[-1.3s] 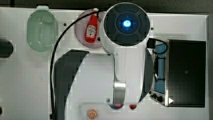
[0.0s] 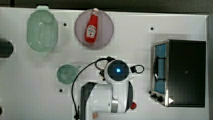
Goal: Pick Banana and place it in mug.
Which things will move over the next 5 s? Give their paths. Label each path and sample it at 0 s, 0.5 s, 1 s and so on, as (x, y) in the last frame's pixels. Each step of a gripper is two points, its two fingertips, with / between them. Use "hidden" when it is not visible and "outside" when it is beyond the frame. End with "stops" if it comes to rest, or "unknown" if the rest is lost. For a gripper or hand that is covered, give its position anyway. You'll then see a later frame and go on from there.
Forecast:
peeled yellow banana: (108, 73) (108, 73) (108, 73) (110, 72) (112, 70) (115, 68) hidden (74, 69) (69, 72) (69, 74) hidden
gripper: (120, 83)/(106, 77) (119, 76)/(106, 74) (119, 77)/(108, 75) (113, 74)/(108, 73) (118, 73)/(111, 72) (121, 73)/(114, 72) (107, 77)/(98, 76) (71, 82)/(64, 80) (65, 79)/(58, 76) (72, 80)/(65, 76) (73, 76)/(60, 68)

